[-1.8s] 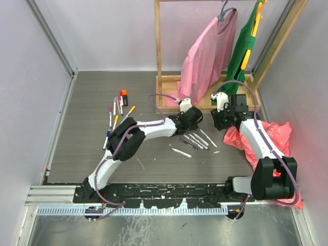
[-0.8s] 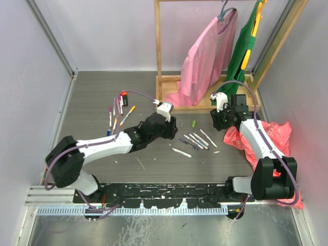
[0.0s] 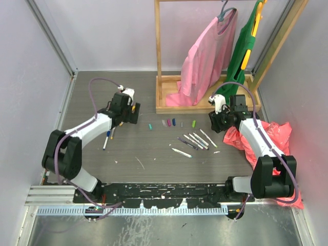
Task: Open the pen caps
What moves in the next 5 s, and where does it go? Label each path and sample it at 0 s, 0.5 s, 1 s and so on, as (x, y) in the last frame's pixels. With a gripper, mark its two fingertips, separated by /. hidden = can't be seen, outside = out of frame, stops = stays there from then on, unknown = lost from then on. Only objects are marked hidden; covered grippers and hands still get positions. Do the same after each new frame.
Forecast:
white pen with yellow tip: (127, 117) (127, 117) (128, 117) (129, 118) (137, 123) (147, 129) (157, 136) (166, 138) (174, 138) (179, 135) (182, 134)
yellow pen cap: (133, 109) (133, 109) (133, 109) (132, 108) (140, 112) (149, 117) (159, 122) (166, 125) (173, 125) (178, 122) (180, 120)
robot's left gripper: (119, 115)/(135, 118) (121, 119)/(130, 120) (124, 120)/(129, 120) (128, 120)/(129, 120) (128, 123)/(129, 123) (137, 125)/(138, 125) (155, 136)/(155, 136) (167, 142)/(168, 142) (174, 141)/(175, 141) (180, 137)/(181, 137) (182, 136)/(183, 136)
robot's right gripper: (212, 128)/(218, 125) (212, 129)/(218, 125) (212, 129)/(218, 125) (211, 130)/(217, 126) (206, 129)/(211, 125) (197, 127)/(200, 121) (189, 130)/(191, 122) (189, 131)/(191, 122) (187, 129)/(189, 122) (180, 130)/(182, 125) (178, 132)/(179, 129)

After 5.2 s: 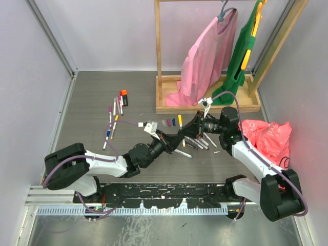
white pen with yellow tip: (182, 133) (182, 134) (183, 134) (184, 134) (184, 134) (184, 134) (183, 132) (191, 130) (210, 132) (216, 136) (216, 139)
yellow pen cap: (180, 119) (178, 120) (179, 121) (179, 121) hidden hidden (145, 86) (136, 103) (135, 119) (138, 127) (141, 129)
robot's left gripper: (182, 135)/(183, 135) (179, 136)/(184, 137) (164, 130)/(173, 134) (164, 121)/(176, 119) (175, 119)/(186, 118) (180, 119)/(181, 119) (165, 100)/(166, 100) (138, 95)/(139, 94) (137, 122)/(139, 122) (141, 128)/(143, 128) (144, 129)/(145, 129)
robot's right gripper: (178, 132)/(178, 131) (178, 132)/(178, 132) (179, 131)/(179, 130) (180, 133)/(180, 132) (180, 133)/(181, 132) (180, 133)/(181, 132) (178, 128)/(179, 127) (185, 132)/(186, 131) (211, 131)/(213, 130) (215, 138)/(216, 137) (214, 139)/(215, 138)

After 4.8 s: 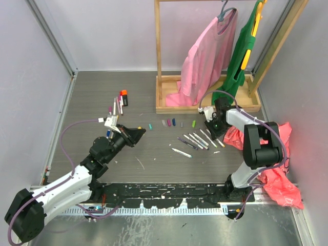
yellow pen cap: (140, 129) (142, 129) (155, 134) (176, 133) hidden hidden hidden hidden hidden (201, 123) (201, 123)
robot's left gripper: (143, 129)/(144, 129) (146, 129)/(147, 130) (155, 132)/(156, 133) (175, 134)/(176, 134) (194, 129)/(195, 129) (202, 122)/(204, 122) (201, 125)/(203, 124) (200, 123)/(204, 122) (199, 123)/(204, 122) (192, 123)/(198, 122) (160, 125)/(170, 129)
robot's right gripper: (214, 139)/(215, 138) (213, 139)/(215, 138) (212, 139)/(216, 136) (213, 130)/(217, 127) (219, 120)/(225, 117) (223, 117)/(229, 115) (223, 116)/(229, 113) (223, 116)/(229, 113) (223, 116)/(229, 113) (223, 117)/(229, 114) (219, 119)/(225, 116)

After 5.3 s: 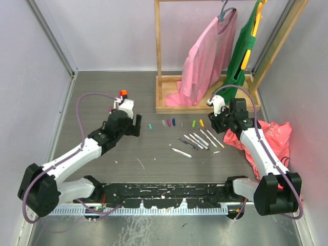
white pen with yellow tip: hidden (114, 129) (114, 129) (117, 129) (121, 128) (134, 126) (157, 130) (171, 132) (183, 134) stops
yellow pen cap: hidden hidden hidden hidden (122, 117) (134, 113) (156, 116) (169, 119) (181, 121) stops
robot's left gripper: (124, 122)/(140, 126) (110, 131)/(123, 130) (111, 131)/(120, 130) (115, 132)/(118, 131) (119, 132)/(120, 131) (134, 130)/(135, 130) (159, 134)/(160, 135) (174, 137)/(175, 137) (183, 137)/(184, 138) (183, 136)/(184, 136) (175, 136)/(184, 143)
robot's right gripper: (213, 127)/(217, 123) (211, 128)/(216, 124) (211, 128)/(215, 124) (211, 128)/(215, 125) (206, 129)/(210, 125) (192, 124)/(195, 117) (186, 130)/(187, 121) (183, 129)/(184, 121) (180, 131)/(181, 125) (178, 132)/(178, 131) (178, 132)/(178, 131)

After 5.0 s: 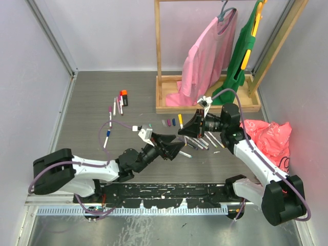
white pen with yellow tip: (183, 132) (184, 133) (184, 134) (184, 134) (184, 135) (182, 136) (179, 139) (173, 154) (175, 155) stops
yellow pen cap: (180, 119) (180, 120) hidden hidden hidden hidden hidden hidden (139, 133) (141, 132) (142, 131)
robot's left gripper: (176, 136)/(184, 142) (161, 123)/(172, 131) (169, 116)/(180, 118) (176, 119)/(182, 119) (181, 121)/(184, 121) (179, 118)/(180, 118) (150, 87)/(151, 87) (138, 118)/(139, 117) (139, 131)/(140, 130) (142, 130)/(143, 129) (141, 131)/(143, 130)
robot's right gripper: (178, 132)/(178, 131) (179, 133)/(179, 131) (179, 134)/(179, 133) (179, 135)/(179, 133) (179, 135)/(179, 134) (178, 133)/(179, 132) (176, 139)/(176, 138) (169, 156)/(170, 155) (173, 157)/(174, 156) stops

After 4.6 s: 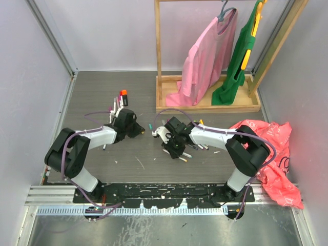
robot's left gripper: (142, 131)/(143, 130) (141, 131)/(143, 130) (141, 132)/(143, 130) (141, 132)/(144, 130) (140, 132)/(144, 128) (137, 129)/(143, 125) (129, 130)/(142, 126) (119, 112)/(134, 109) (125, 96)/(133, 96) (122, 99)/(131, 99) (124, 101)/(130, 101)
robot's right gripper: (173, 157)/(174, 156) (173, 157)/(174, 154) (173, 157)/(174, 154) (173, 157)/(175, 154) (172, 156)/(174, 152) (170, 159)/(172, 154) (169, 160)/(171, 154) (168, 136)/(176, 121) (174, 136)/(180, 121) stops

